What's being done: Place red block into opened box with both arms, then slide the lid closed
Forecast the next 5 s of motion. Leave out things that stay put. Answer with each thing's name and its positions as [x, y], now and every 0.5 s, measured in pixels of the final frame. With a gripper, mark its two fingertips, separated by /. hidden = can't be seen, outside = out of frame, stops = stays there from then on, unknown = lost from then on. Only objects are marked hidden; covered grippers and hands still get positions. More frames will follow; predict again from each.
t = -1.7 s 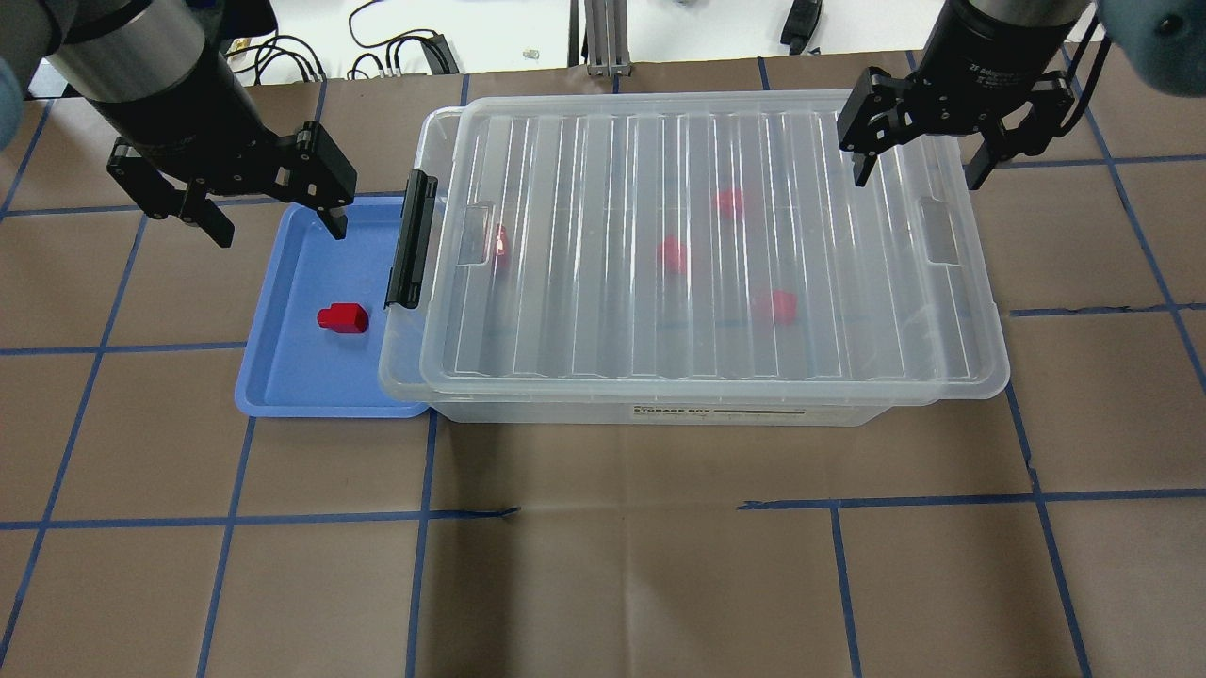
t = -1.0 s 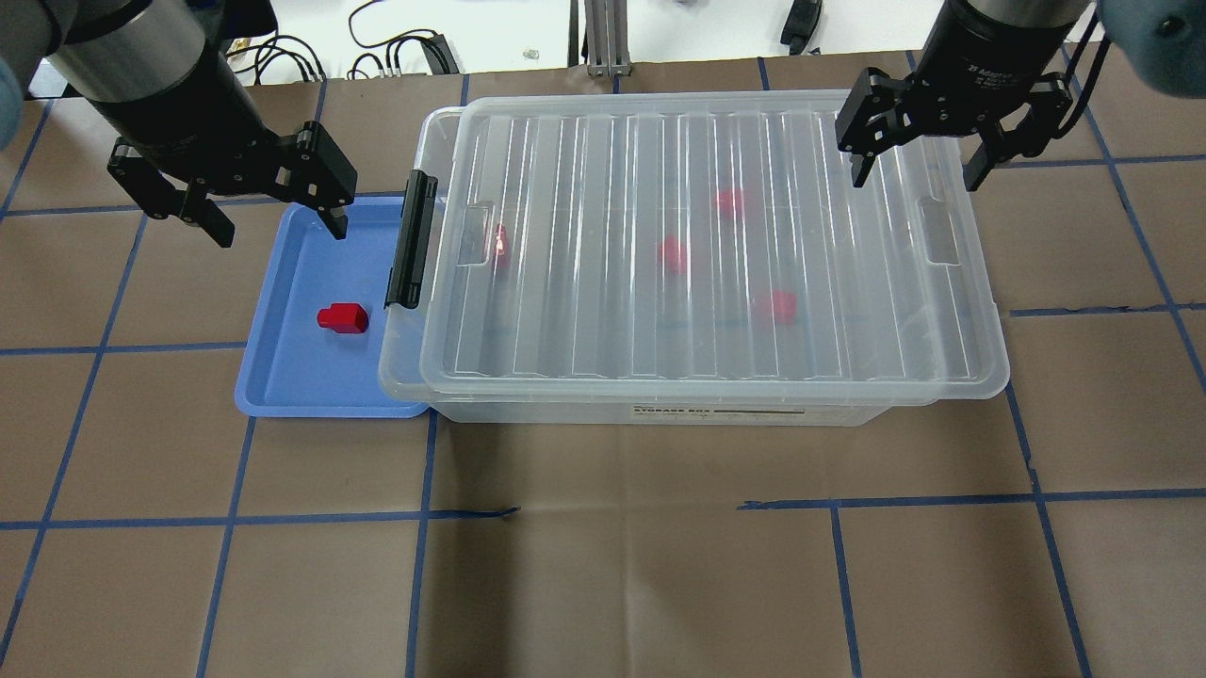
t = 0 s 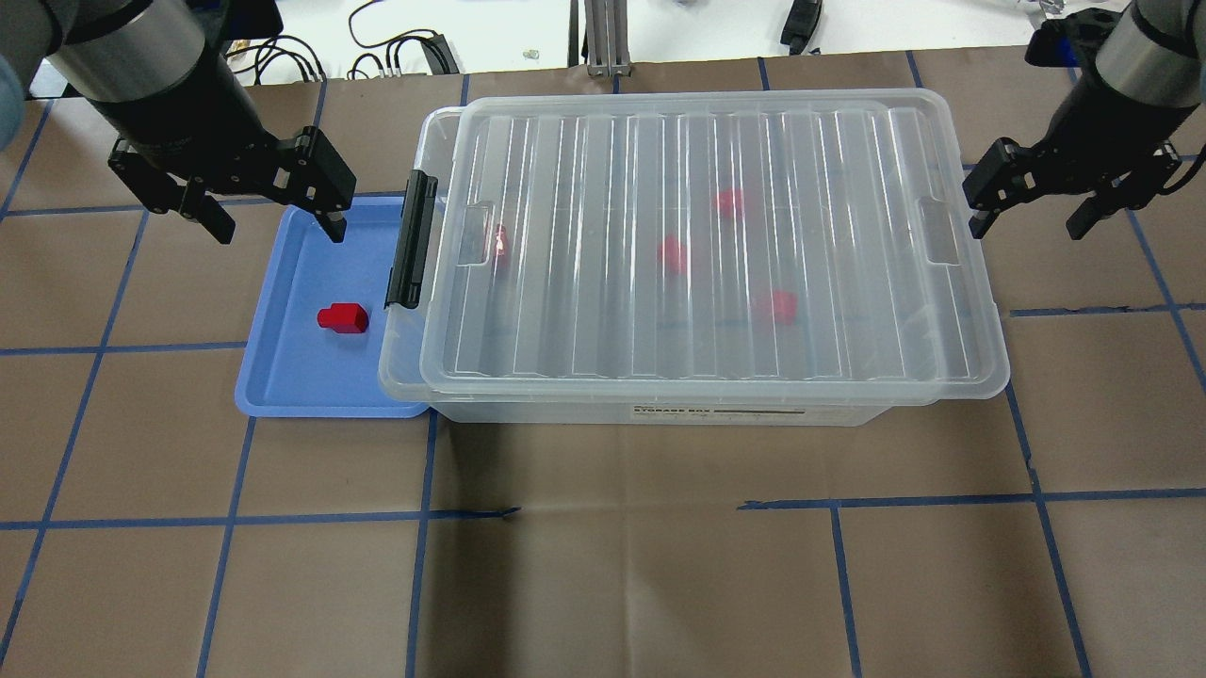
red block: [343, 318] [343, 318] [343, 318] [343, 318] [343, 318] [343, 318] [343, 318] [343, 318] [343, 318] [343, 311] [337, 283]
clear ribbed plastic lid: [710, 245] [713, 245] [718, 244] [748, 243] [809, 244] [849, 247] [869, 248] [876, 247] stops
robot's left gripper: [236, 235]/[338, 234] [247, 207]/[332, 237] [264, 206]/[311, 270] [225, 207]/[224, 284] [207, 205]/[200, 281] [251, 214]/[239, 283] [308, 248]/[294, 308] [336, 276]/[322, 329] [349, 294]/[335, 343] [350, 300]/[341, 328] [339, 276]/[332, 298]
robot's right gripper: [973, 230]/[1065, 232] [973, 269]/[1059, 268] [971, 281]/[1055, 279] [999, 274]/[1082, 263] [1071, 282]/[1156, 269] [1113, 286]/[1200, 275] [1149, 290]/outside [1185, 250]/outside [1104, 178]/outside [934, 158]/[1043, 172] [867, 172]/[974, 184]

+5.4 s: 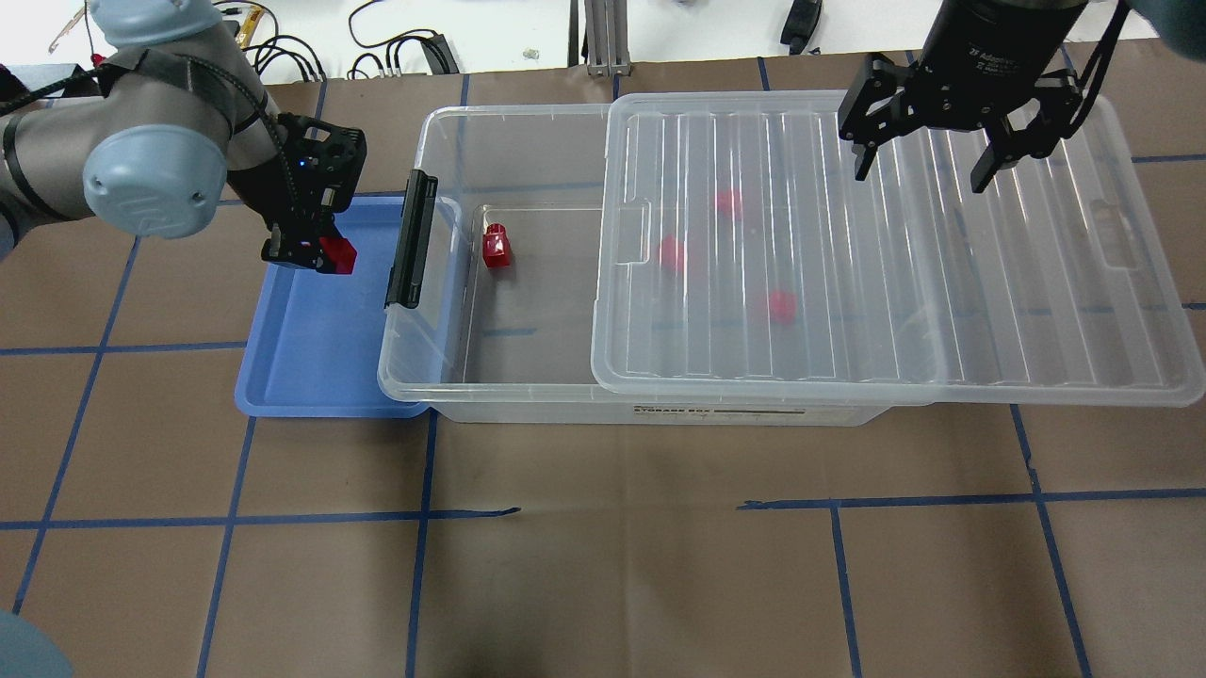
red block: [332, 254] [408, 238] [494, 262] [521, 300] [524, 313] stops
robot's left gripper: [338, 246]/[331, 270] [412, 225]/[411, 251] [500, 252]/[502, 276] [526, 293]/[528, 315] [529, 307]/[531, 328] [528, 293]/[532, 329] [505, 240]/[513, 295] [464, 204]/[491, 266] [377, 197]/[444, 244] [338, 205]/[431, 219] [300, 200]/[400, 203]
robot's right gripper: [862, 175]/[969, 186] [861, 176]/[967, 188] [860, 177]/[967, 190] [860, 179]/[966, 191] [858, 194]/[964, 206] [863, 195]/[968, 206] [941, 183]/[1046, 189] [1156, 201]/outside outside [1198, 269]/outside [1155, 278]/outside

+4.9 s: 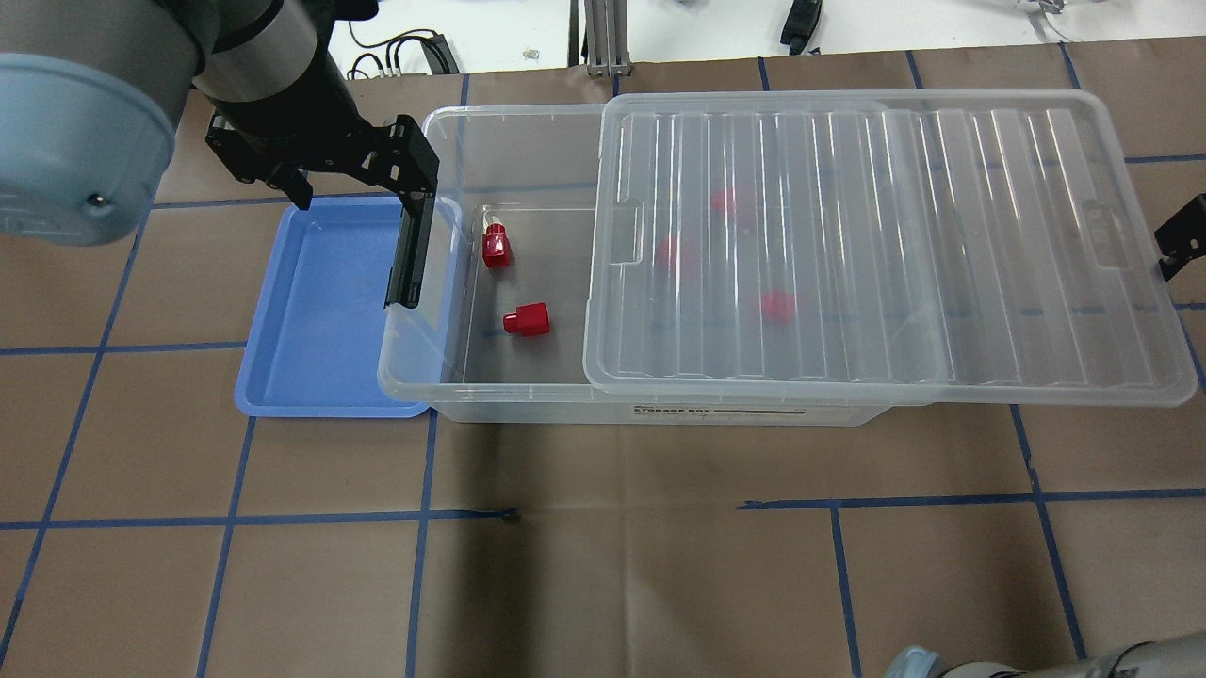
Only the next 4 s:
clear ribbed plastic lid: [876, 247] [837, 247] [798, 247] [759, 246] [727, 245] [714, 245] stops
robot's left gripper: [312, 202]/[412, 208] [280, 208]/[381, 207] [293, 216]/[390, 212] stops
robot's right gripper: [1166, 275]/outside [1128, 287]/outside [1083, 280]/[1167, 282] [1035, 271]/[1118, 269] [1004, 265]/[1087, 263] [986, 263]/[1068, 260] [986, 236]/[1072, 231] [939, 190]/[1035, 194] [871, 166]/[974, 179]

